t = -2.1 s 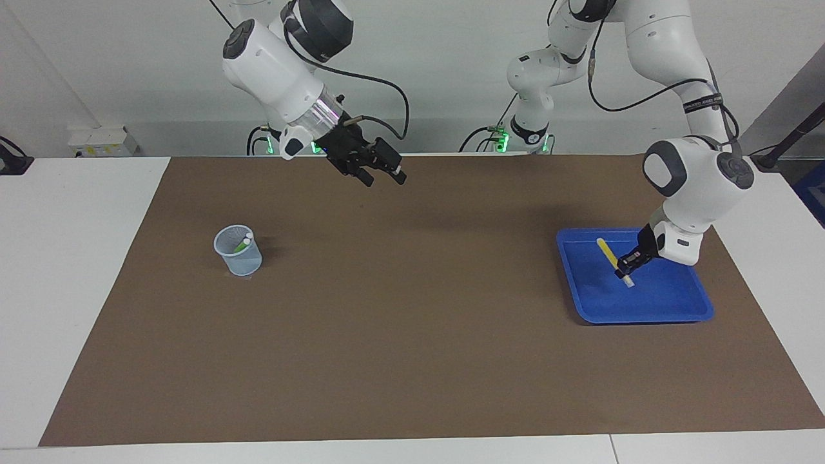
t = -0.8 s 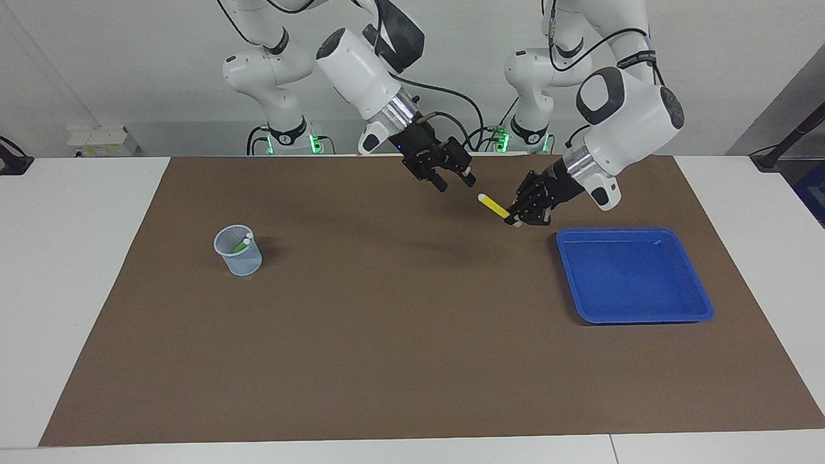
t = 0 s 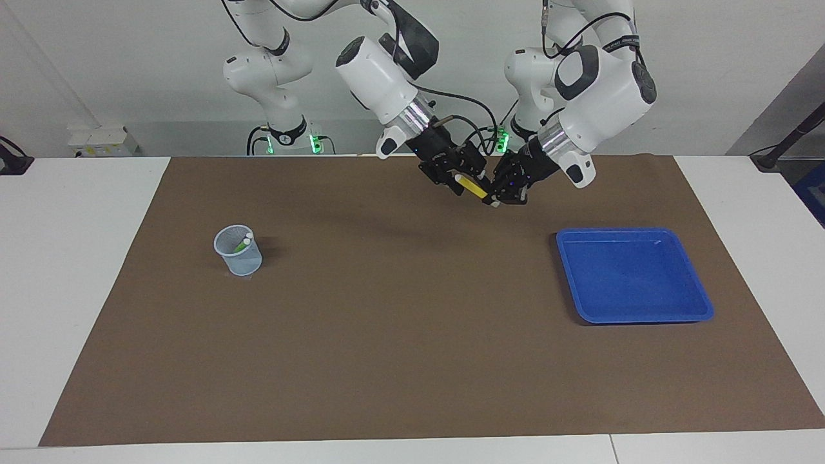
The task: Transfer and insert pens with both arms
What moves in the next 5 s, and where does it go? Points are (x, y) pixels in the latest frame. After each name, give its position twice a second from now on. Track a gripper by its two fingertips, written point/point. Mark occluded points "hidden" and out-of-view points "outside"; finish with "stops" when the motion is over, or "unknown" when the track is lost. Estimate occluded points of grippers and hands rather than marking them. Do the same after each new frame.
yellow pen: (477, 191) (477, 191) (477, 191) (477, 190) (477, 189) (477, 189) (463, 190) (393, 191) (290, 195) (241, 215) (236, 243)
robot's left gripper: (486, 203)/(485, 197) (487, 201)/(486, 196) (487, 201)/(486, 196) (487, 201)/(486, 195) (487, 201)/(486, 195) (487, 201)/(486, 194) (490, 206)/(487, 176) (501, 198)/(516, 180) (574, 196)/(600, 187) (610, 191)/(641, 181) (629, 175)/(662, 168)
robot's right gripper: (463, 193)/(487, 187) (467, 195)/(485, 191) (470, 196)/(483, 193) (473, 195)/(482, 193) (474, 195)/(480, 194) (474, 195)/(480, 194) (470, 195)/(476, 194) (394, 198)/(401, 197) (287, 208)/(294, 205) (245, 221)/(252, 216) (232, 240)/(238, 235)

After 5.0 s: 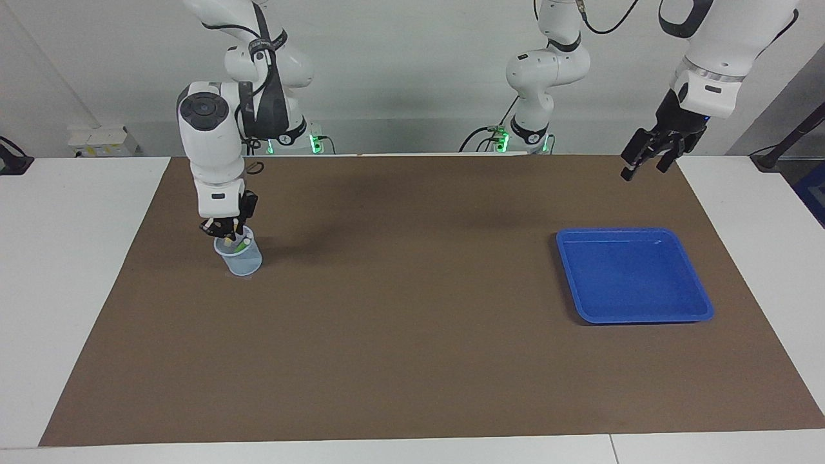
robot's left gripper: (628, 177)/(661, 169) (635, 160)/(675, 152) (621, 165)/(663, 160) (622, 171)/(663, 165) (626, 181)/(666, 174) (632, 187)/(673, 181) (628, 183)/(669, 176) (632, 181)/(674, 177) stops
robot's right gripper: (233, 239)/(239, 234) (220, 242)/(240, 227) (196, 209)/(231, 187) (189, 210)/(229, 190) (194, 198)/(240, 183) (194, 195)/(240, 181) (202, 193)/(248, 181) (201, 193)/(247, 181) (171, 192)/(218, 184) (174, 192)/(221, 184) (180, 192)/(227, 183)

